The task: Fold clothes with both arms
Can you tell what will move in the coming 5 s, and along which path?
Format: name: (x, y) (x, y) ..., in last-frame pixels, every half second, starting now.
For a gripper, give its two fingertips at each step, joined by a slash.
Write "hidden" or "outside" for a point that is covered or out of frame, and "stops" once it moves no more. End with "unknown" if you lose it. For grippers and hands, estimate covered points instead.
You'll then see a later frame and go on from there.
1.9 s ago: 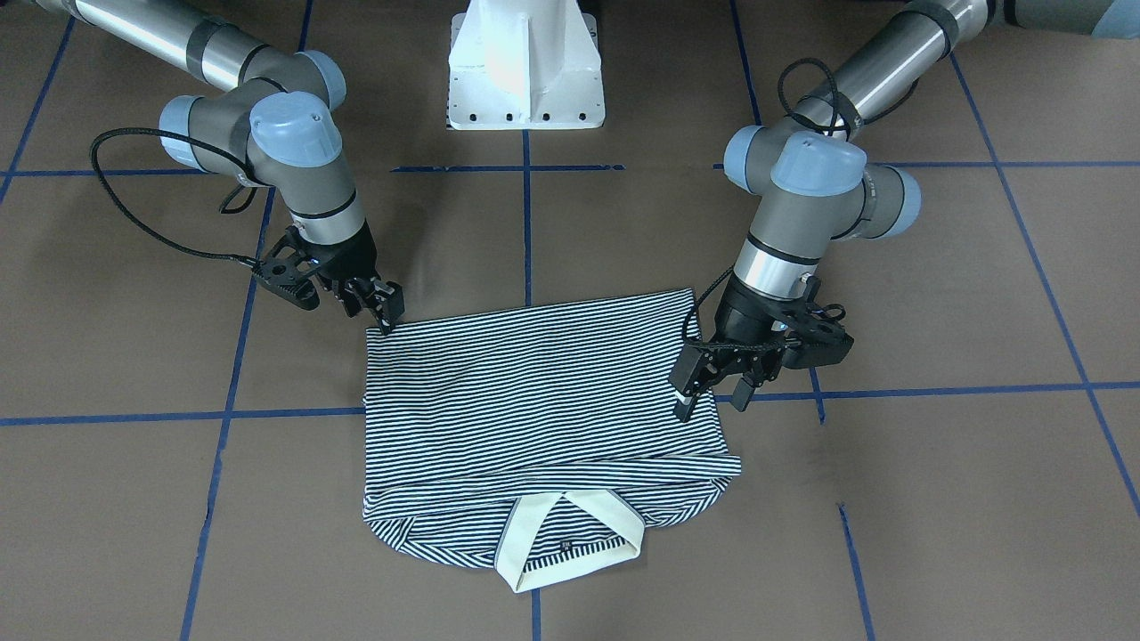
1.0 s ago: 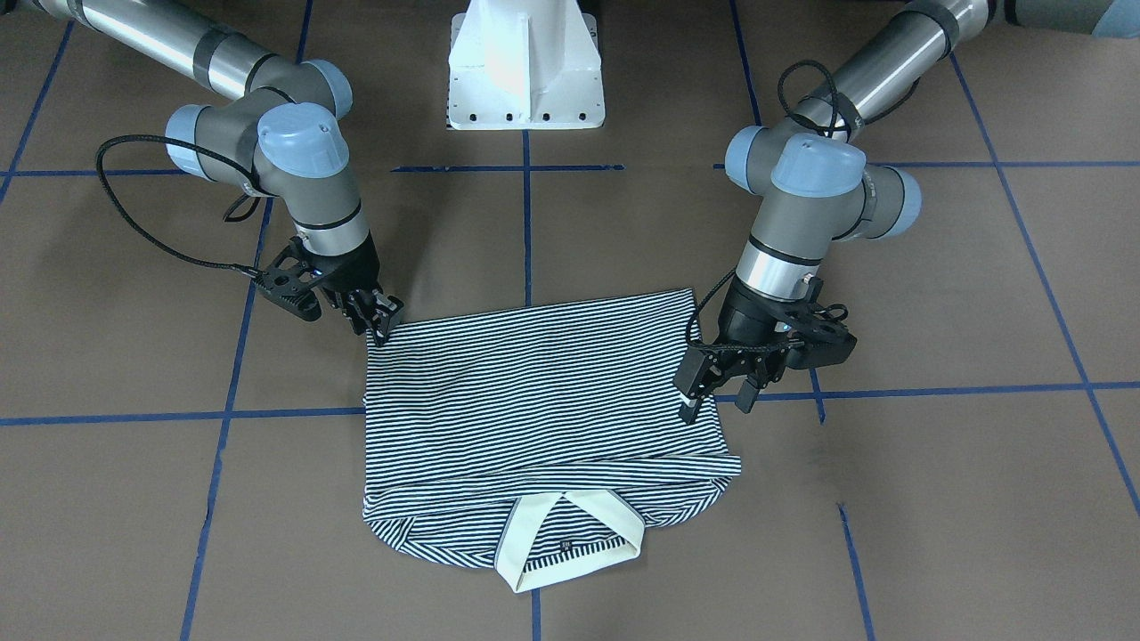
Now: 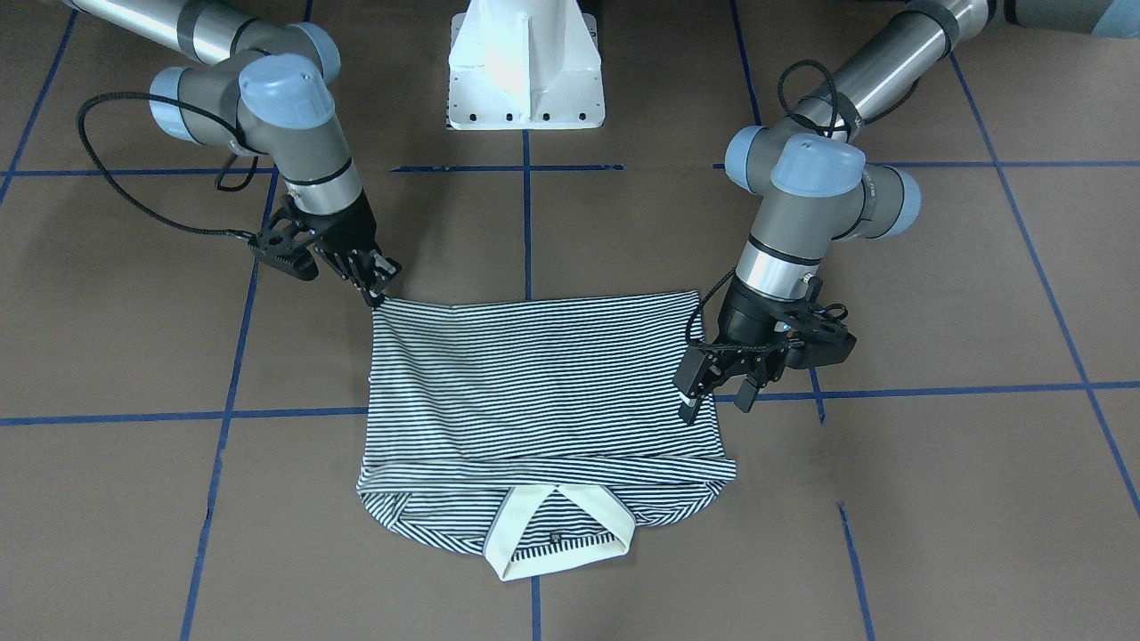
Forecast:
striped shirt with white collar: (540, 420) (511, 357) (483, 294) (467, 256) (467, 256) (467, 256) (467, 256) (467, 256) (467, 256) (491, 275) (520, 299)
robot's left gripper: (737, 416)/(683, 425) (713, 390)/(659, 395) (665, 321)/(615, 320) (643, 258)/(609, 258) (661, 242)/(621, 246) (663, 249)/(625, 256) (656, 258)/(632, 262) (643, 259)/(642, 260) (649, 258)/(649, 258) (680, 291)/(679, 291) (711, 396)/(711, 396)
robot's right gripper: (380, 260)/(379, 260) (392, 115)/(391, 115) (408, 98)/(377, 90) (394, 153)/(341, 137) (380, 204)/(324, 188) (385, 217)/(329, 200) stops

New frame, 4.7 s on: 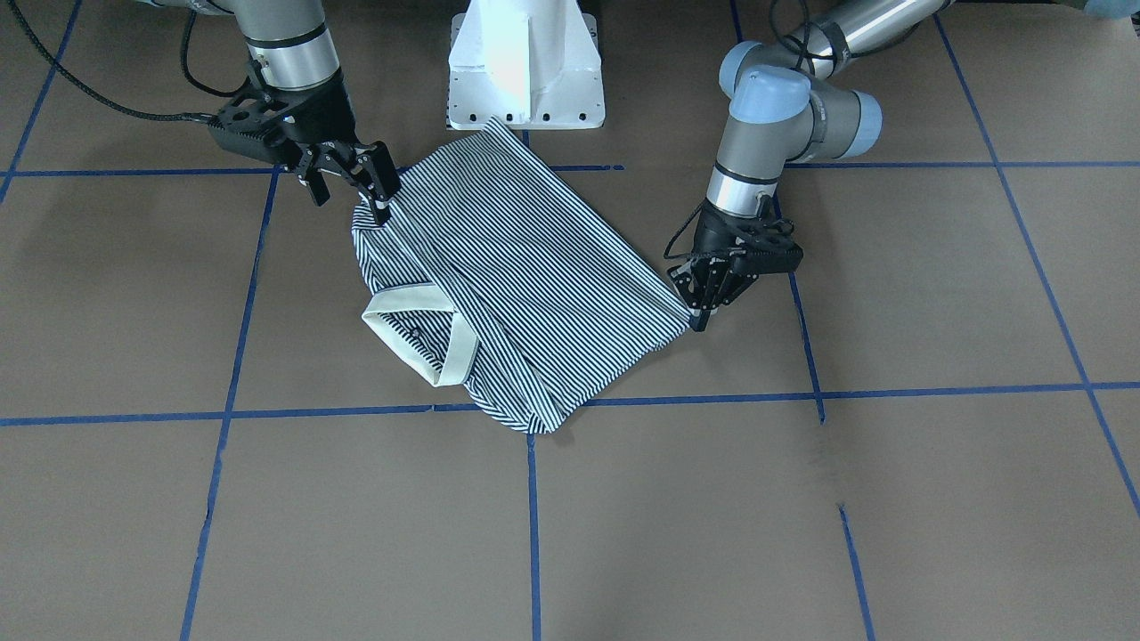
striped shirt with white collar: (504, 285) (536, 314) (568, 342) (577, 351) stops
robot's left gripper: (694, 332)/(694, 332) (720, 461)/(719, 461) (719, 511)/(712, 512) (752, 450)/(724, 450) (757, 419)/(729, 419) (759, 416)/(733, 416) (757, 415)/(730, 414) (754, 412)/(727, 411) (751, 409)/(724, 408) (750, 406)/(723, 405) (752, 391)/(725, 390)
robot's right gripper: (383, 223)/(327, 205) (386, 222)/(330, 205) (392, 221)/(335, 204) (446, 246)/(388, 230) (522, 240)/(461, 233) (537, 223)/(478, 221) (530, 218)/(473, 214) (516, 222)/(460, 219) (466, 221)/(409, 221) (447, 219)/(387, 222) (510, 242)/(450, 244)

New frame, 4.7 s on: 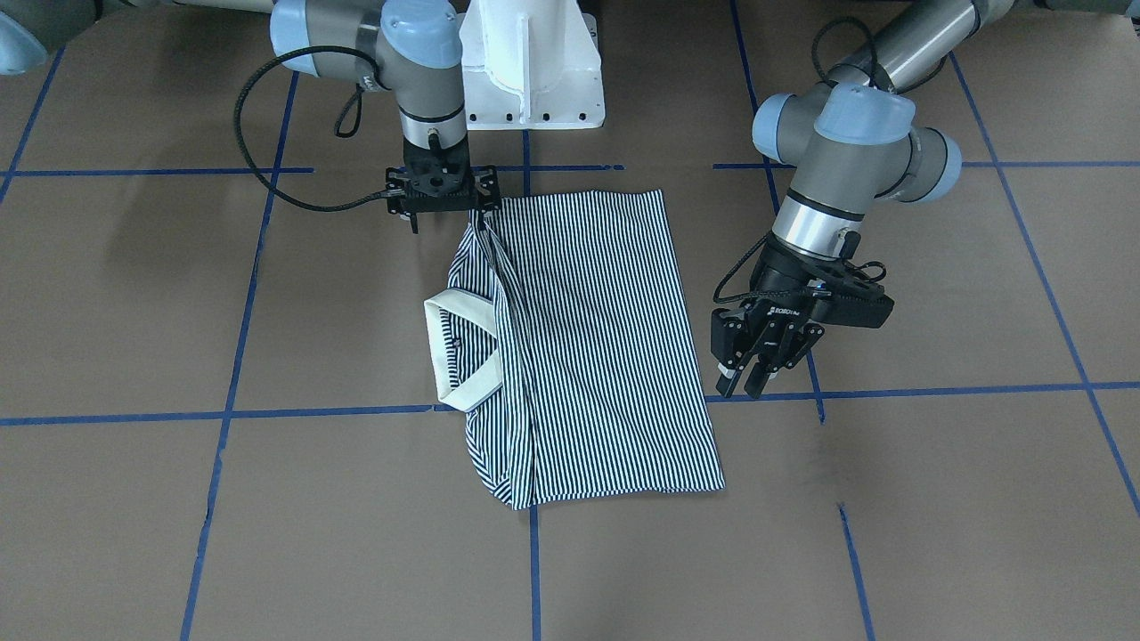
robot's left gripper: (749, 401)/(722, 400) (755, 387)/(728, 385) (757, 384)/(731, 382) (755, 380)/(729, 378) (753, 377)/(727, 375) (752, 376)/(726, 373) stops
robot's right gripper: (478, 228)/(418, 231) (518, 250)/(459, 252) (517, 263)/(459, 264) (506, 275)/(447, 276) (466, 287)/(405, 289) (450, 288)/(386, 292) (493, 258)/(434, 250) (509, 232)/(473, 220) (506, 224)/(478, 211) (497, 227)/(470, 214) (494, 228)/(470, 216)

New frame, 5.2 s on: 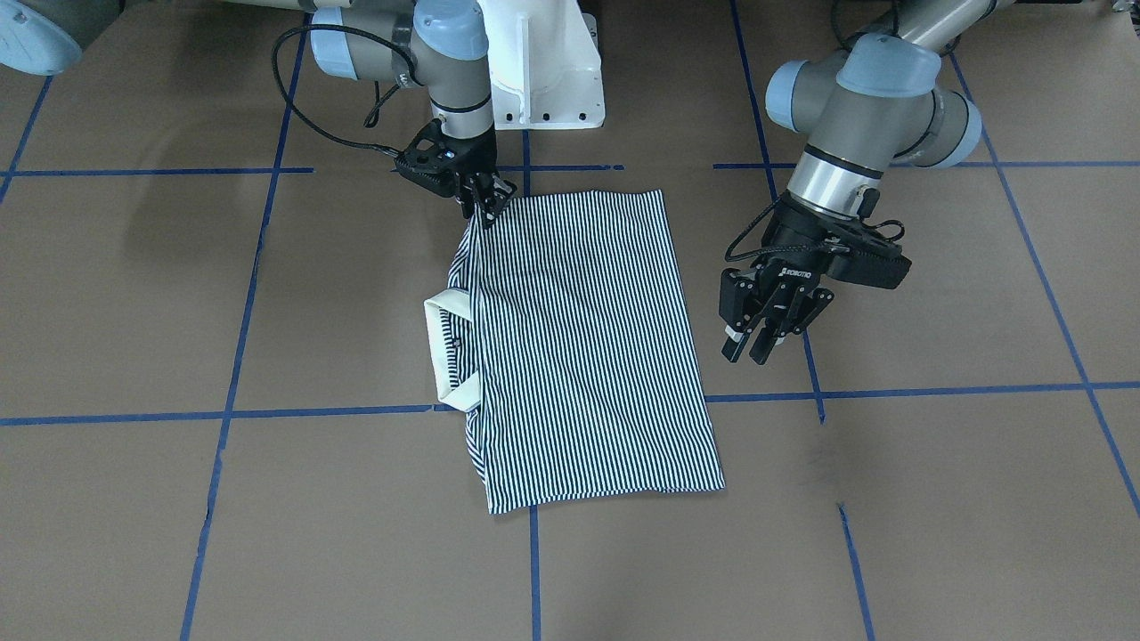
striped shirt with white collar: (577, 351) (577, 351) (577, 351) (577, 351) (577, 351) (577, 351) (577, 351) (577, 351) (577, 351) (570, 341) (551, 317)
robot's left gripper: (753, 366)/(727, 363) (754, 363)/(727, 360) (754, 363)/(728, 360) (733, 331)/(709, 330) (693, 256)/(669, 256) (676, 223)/(652, 227) (667, 205)/(644, 209) (661, 197)/(641, 201) (659, 199)/(645, 202) (649, 195)/(648, 196) (627, 153)/(626, 153)
robot's right gripper: (491, 228)/(471, 217) (486, 226)/(475, 221) (486, 219)/(485, 219) (485, 209)/(484, 208) (481, 208)/(480, 207) (482, 206)/(481, 206) (482, 206)/(481, 205) (483, 206)/(482, 206) (482, 207)/(481, 206) (476, 205)/(475, 204) (442, 165)/(441, 165)

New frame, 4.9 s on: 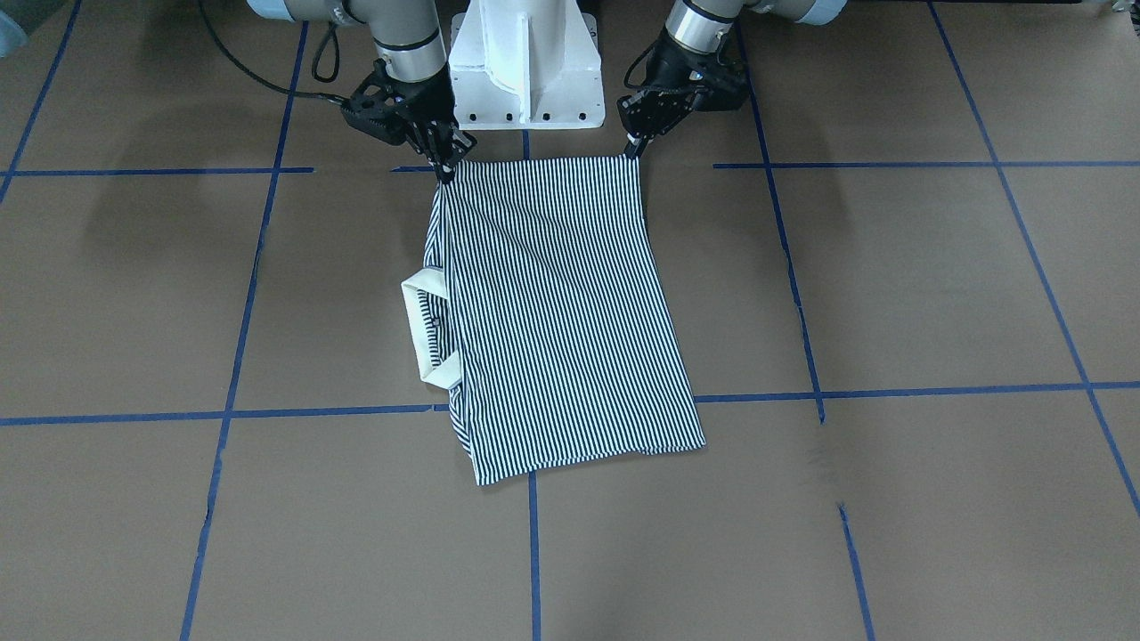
striped shirt with white collar: (554, 320) (541, 305) (528, 290) (528, 301) (533, 323) (537, 340) (537, 349) stops
robot's left gripper: (632, 164)/(631, 164) (613, 136)/(612, 136) (612, 140)/(611, 140) (635, 195)/(634, 195) (642, 289)/(640, 289) (679, 394)/(669, 396) (689, 426)/(658, 430) (627, 379)/(626, 379) (588, 342)/(587, 342) (579, 348)/(579, 348) (592, 398)/(592, 398)
robot's right gripper: (449, 181)/(448, 181) (430, 133)/(429, 132) (423, 154)/(422, 153) (432, 245)/(431, 245) (454, 322)/(453, 322) (463, 416)/(452, 409) (474, 461)/(429, 430) (469, 424)/(415, 392) (445, 397)/(392, 368) stops

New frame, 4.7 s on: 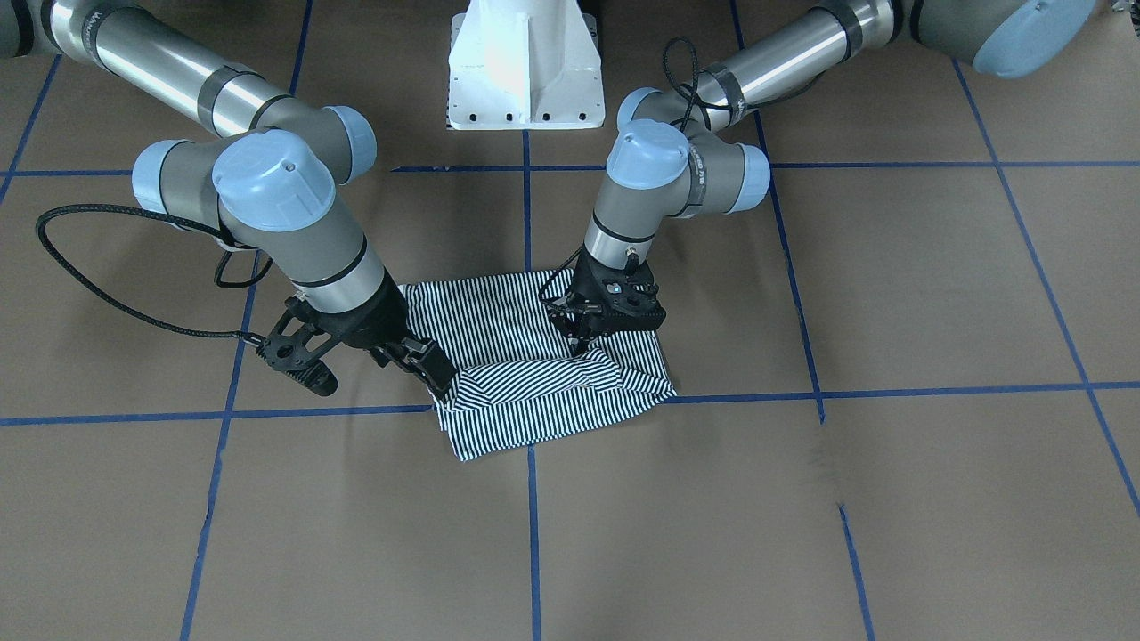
robot's left gripper: (575, 365)/(574, 365) (609, 441)/(609, 441) (627, 472)/(626, 472) (691, 439)/(690, 438) (700, 429)/(699, 429) (708, 427)/(708, 427) (722, 420)/(721, 420) (801, 426)/(800, 426) (971, 433)/(970, 433) outside outside
robot's right gripper: (444, 394)/(391, 365) (448, 389)/(395, 361) (482, 369)/(429, 343) (504, 357)/(475, 343) (524, 384)/(524, 384) (509, 458)/(509, 458) (456, 521)/(456, 521) (302, 522)/(302, 522) (18, 506)/(18, 506) outside outside

